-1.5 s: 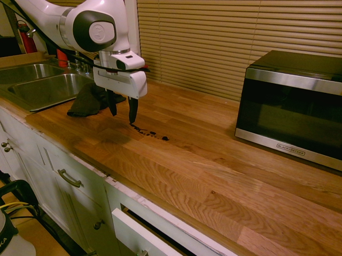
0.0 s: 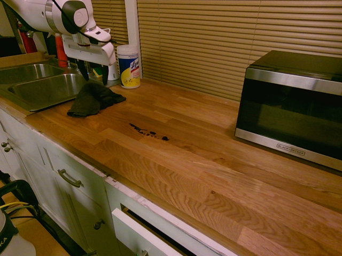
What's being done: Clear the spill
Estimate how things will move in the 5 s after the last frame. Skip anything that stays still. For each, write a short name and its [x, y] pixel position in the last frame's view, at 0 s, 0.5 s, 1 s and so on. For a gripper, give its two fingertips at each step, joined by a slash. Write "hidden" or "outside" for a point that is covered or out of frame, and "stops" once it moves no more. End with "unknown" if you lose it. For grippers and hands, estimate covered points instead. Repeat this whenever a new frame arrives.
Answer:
dark cloth: [94, 100] [94, 100] [94, 100] [94, 100] [95, 101] [99, 102] [103, 103] [115, 110] [129, 117] [148, 125] [164, 134]
robot gripper: [87, 81]/[105, 85] [85, 86]/[103, 91] [84, 92]/[101, 96] [85, 93]/[102, 97] [91, 91]/[102, 94] [99, 94]/[107, 96] [107, 96]/[114, 98] [121, 102]/[127, 105] [136, 109]/[142, 112] [157, 117]/[163, 120] [173, 125]/[180, 128]

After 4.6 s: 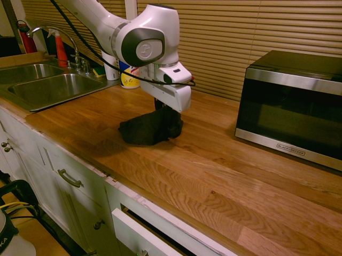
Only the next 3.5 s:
dark cloth: [152, 127] [167, 136] [150, 127] [130, 117] [113, 107] [108, 103] stops
robot gripper: [161, 118]/[168, 122] [176, 126]/[183, 130] [154, 116]/[161, 119] [130, 104]/[136, 107] [108, 94]/[114, 96] [102, 92]/[108, 94] [101, 89]/[109, 91] [101, 87]/[111, 90]

